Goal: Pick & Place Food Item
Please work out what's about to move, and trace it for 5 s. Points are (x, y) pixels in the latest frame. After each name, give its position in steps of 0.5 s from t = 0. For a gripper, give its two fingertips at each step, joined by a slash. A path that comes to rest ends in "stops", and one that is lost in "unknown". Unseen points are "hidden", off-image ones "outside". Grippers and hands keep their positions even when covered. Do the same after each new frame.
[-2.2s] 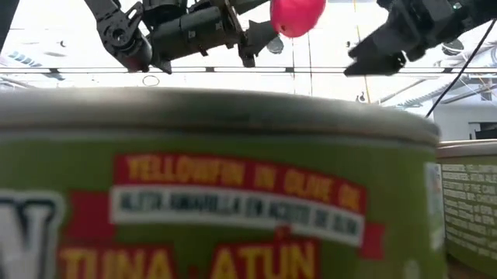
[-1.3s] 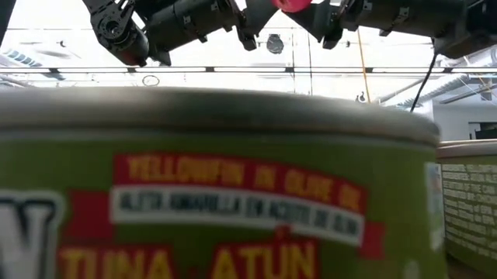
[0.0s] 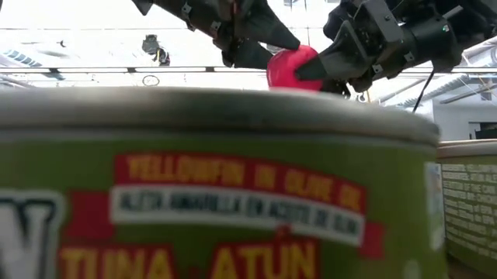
red round fruit: (295, 71) (294, 68) (287, 65) (262, 48) hidden hidden hidden hidden hidden hidden hidden
robot's left gripper: (285, 68)/(298, 48) (294, 78)/(304, 51) (298, 79)/(307, 60) (250, 51)/(263, 39) (223, 114)/(239, 107) (226, 139)/(243, 135) (222, 149)/(241, 144) (224, 147)/(241, 145) (224, 134)/(246, 127) (227, 128)/(248, 118) (235, 64)/(245, 40)
robot's right gripper: (295, 77)/(291, 95) (292, 74)/(288, 91) (292, 74)/(288, 93) (325, 47)/(314, 70) (334, 26)/(322, 54) (334, 24)/(322, 52) (334, 23)/(322, 51) (334, 23)/(322, 51) (334, 23)/(322, 51) (334, 23)/(322, 51) (340, 40)/(328, 72)

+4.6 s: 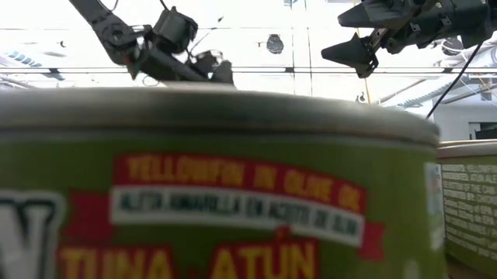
oblong orange food item: hidden hidden hidden hidden (292, 92) (289, 73) (285, 69) (258, 77) (217, 93) hidden hidden
robot's left gripper: (229, 117)/(249, 103) (237, 60)/(245, 33) (231, 63)/(244, 39) (231, 65)/(244, 40) (243, 76)/(250, 43) (272, 70)/(275, 36) (274, 70)/(275, 52) (271, 59)/(275, 48) (200, 96)/(209, 90) (169, 124)/(180, 121) (162, 133)/(174, 129)
robot's right gripper: (334, 23)/(322, 52) (337, 41)/(324, 74) (336, 136)/(316, 142) (327, 173)/(318, 169) (310, 95)/(308, 92) (302, 83)/(302, 79) (295, 76)/(296, 72) (307, 52)/(308, 52) outside/(340, 17) stops

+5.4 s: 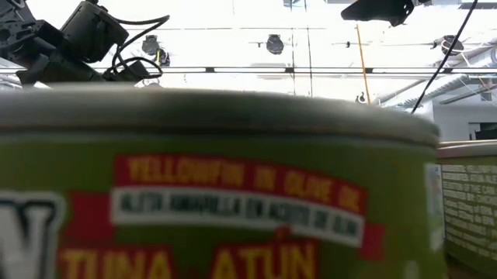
robot's left gripper: (163, 136)/(177, 132) (171, 127)/(184, 122) (173, 114)/(192, 100) (151, 14)/outside (141, 33)/(133, 2) (146, 42)/(142, 13) (151, 50)/(149, 24) stops
robot's right gripper: outside/(341, 17) outside/(341, 17) outside/(342, 17) outside/(339, 16) (267, 41)/(254, 63) (238, 122)/(236, 121) (252, 105)/(259, 99) (251, 81)/(257, 102) (265, 58)/(247, 88) (235, 144)/(242, 133) (221, 122)/(232, 127)

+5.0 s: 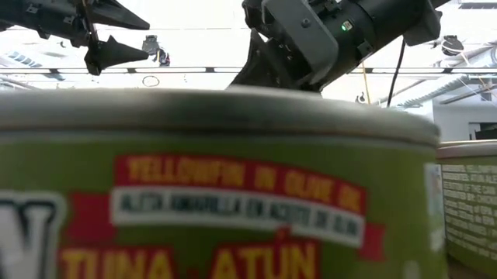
round orange fruit: hidden hidden hidden hidden (269, 72) (281, 37) (250, 56) (219, 75) (188, 95) hidden hidden
robot's left gripper: (150, 54)/(150, 25) (150, 54)/(150, 26) (155, 56)/(156, 26) (161, 63)/(164, 35) (191, 35)/outside (257, 35)/(257, 5) (287, 42)/(296, 11) (262, 36)/(268, 12) (192, 96)/(204, 86) (196, 140)/(212, 137) (197, 144)/(218, 140)
robot's right gripper: (221, 122)/(232, 127) (219, 121)/(233, 122) (212, 150)/(233, 149) (221, 143)/(229, 147) (276, 67)/(278, 77) (290, 33)/(288, 48) (293, 28)/(289, 44) (299, 18)/(292, 38) outside/(303, 22) stops

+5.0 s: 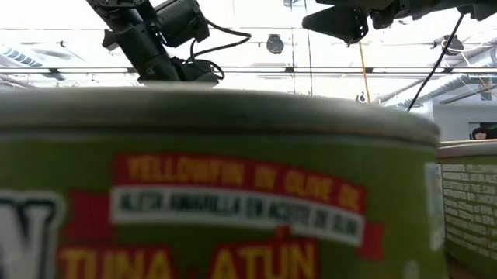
robot's left gripper: (197, 144)/(218, 140) (204, 115)/(222, 107) (206, 107)/(220, 94) (144, 7)/outside (38, 122)/outside (71, 145)/outside (145, 95)/(93, 36) (164, 107)/(136, 38) (136, 50)/outside outside (98, 166)/outside
robot's right gripper: (312, 1)/(303, 24) (312, 2)/(303, 24) (312, 2)/(303, 24) (314, 8)/(305, 31) stops

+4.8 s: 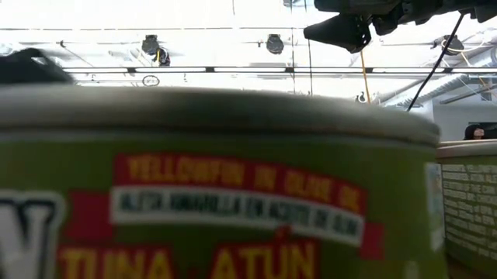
green round fruit: hidden hidden hidden hidden hidden hidden (208, 30) (162, 79) hidden hidden hidden
robot's left gripper: outside (137, 142)/(40, 132) (216, 93)/(181, 92) (238, 101)/(189, 101) (242, 154)/(190, 167) (237, 171)/(207, 183) (226, 45)/(222, 28) (173, 84)/(179, 79) (172, 129)/(179, 121) (169, 133)/(177, 124) (171, 128)/(179, 118)
robot's right gripper: (314, 10)/(305, 34) (314, 12)/(306, 36) (315, 12)/(306, 36) (314, 14)/(305, 36) (314, 19)/(306, 39) stops

